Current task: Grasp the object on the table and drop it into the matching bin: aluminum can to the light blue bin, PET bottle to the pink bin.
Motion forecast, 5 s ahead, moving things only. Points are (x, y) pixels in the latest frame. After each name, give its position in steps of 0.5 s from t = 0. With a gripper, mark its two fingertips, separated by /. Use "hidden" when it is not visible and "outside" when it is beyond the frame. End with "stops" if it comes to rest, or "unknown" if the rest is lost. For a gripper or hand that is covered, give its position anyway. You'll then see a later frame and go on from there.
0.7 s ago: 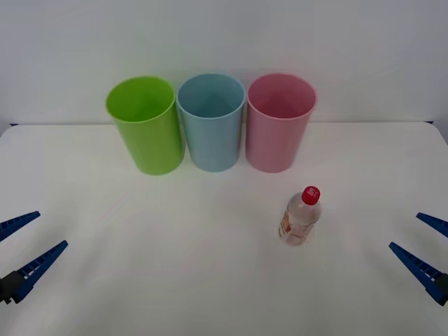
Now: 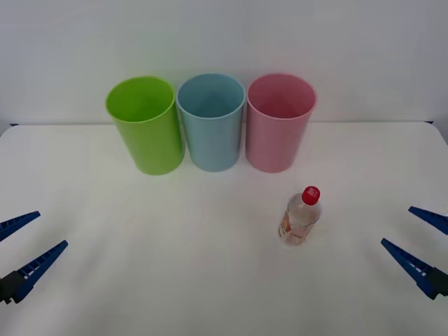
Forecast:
clear PET bottle with red cap: (300, 217) (300, 217) (300, 217) (300, 217) (300, 217) (300, 217) (300, 217) (300, 217) (303, 215) (314, 205) (330, 180)
robot's right gripper: (386, 239)/(411, 210) (362, 245)/(385, 214) (330, 246)/(354, 217) (305, 242)/(331, 215) (290, 231)/(318, 206) (277, 230)/(306, 204) (274, 228)/(303, 203) (280, 220)/(299, 205) (288, 213)/(294, 208) (298, 206)/(303, 201) (309, 184)/(315, 177)

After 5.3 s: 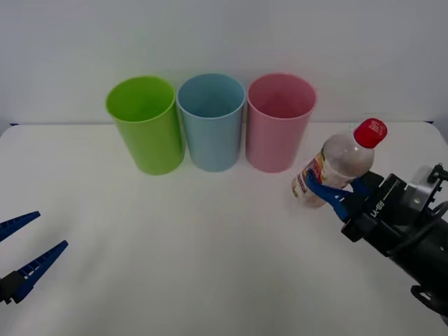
clear PET bottle with red cap: (337, 165) (327, 103) (307, 59) (293, 48) (291, 50) (291, 52) (285, 83) (274, 125) stops
robot's right gripper: (311, 164)/(318, 157) (309, 100)/(318, 94) (286, 55)/(295, 51) (279, 42)/(287, 39) (277, 45)/(286, 43) (279, 50)/(287, 47) (267, 54)/(301, 43) (265, 55)/(306, 42) (266, 42)/(307, 29) (295, 66)/(333, 46) (336, 169)/(364, 136)

